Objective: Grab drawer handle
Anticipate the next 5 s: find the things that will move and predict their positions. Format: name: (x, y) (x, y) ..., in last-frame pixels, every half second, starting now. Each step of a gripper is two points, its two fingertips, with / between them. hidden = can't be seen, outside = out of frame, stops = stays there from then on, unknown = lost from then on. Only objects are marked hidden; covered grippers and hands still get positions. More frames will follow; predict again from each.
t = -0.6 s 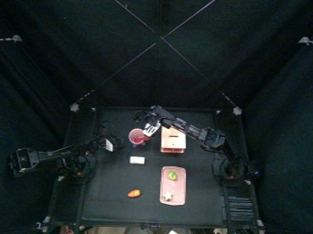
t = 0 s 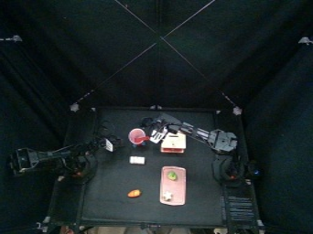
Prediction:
robot's left gripper: (120, 137)/(125, 141) (122, 138)/(126, 143) (125, 141)/(128, 147) (127, 146)/(128, 154) (130, 150)/(130, 159) (140, 149)/(141, 158) (153, 143)/(155, 150) (164, 132)/(168, 139) (170, 132)/(174, 139) stops
robot's right gripper: (158, 146)/(162, 138) (163, 161)/(167, 152) (165, 168)/(169, 159) (166, 173)/(169, 165) (171, 169)/(173, 161) (175, 164)/(178, 158) (177, 158)/(181, 154) (176, 157)/(181, 154) (173, 156)/(178, 154) (171, 155)/(177, 153) (171, 155)/(176, 154)

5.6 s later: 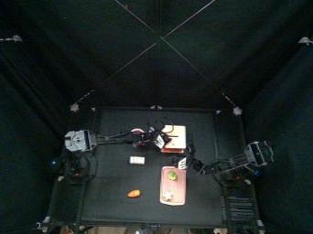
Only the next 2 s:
robot's right gripper: (169, 160)/(174, 157) (172, 155)/(178, 154) (172, 152)/(177, 151) (172, 149)/(178, 148) (172, 148)/(177, 147)

